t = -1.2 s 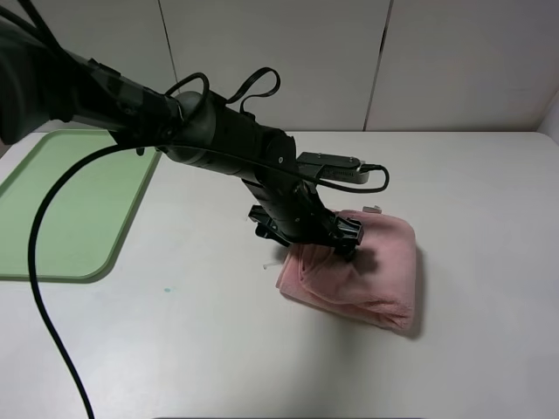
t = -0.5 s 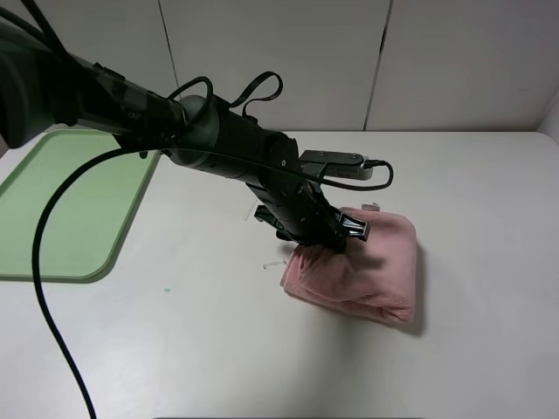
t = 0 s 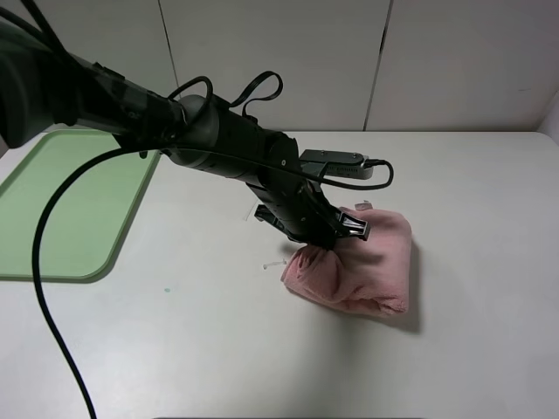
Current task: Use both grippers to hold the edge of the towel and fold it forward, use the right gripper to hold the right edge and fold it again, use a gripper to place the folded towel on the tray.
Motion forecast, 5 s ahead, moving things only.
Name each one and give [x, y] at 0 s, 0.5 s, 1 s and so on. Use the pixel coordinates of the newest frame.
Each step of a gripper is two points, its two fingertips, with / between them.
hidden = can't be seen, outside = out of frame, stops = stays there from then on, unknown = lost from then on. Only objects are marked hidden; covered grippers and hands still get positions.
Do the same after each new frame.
pink folded towel: [353, 263] [354, 264] [304, 243] [228, 197] [154, 177] [96, 171] [71, 177] [66, 197] stops
black gripper: [331, 251]/[321, 249] [334, 243]/[323, 240] [291, 212]/[280, 208] [223, 168]/[211, 163] [145, 149]/[132, 146] [87, 145]/[74, 143] [54, 157]/[41, 154] [65, 165]/[4, 165] [53, 167]/[0, 168] outside outside

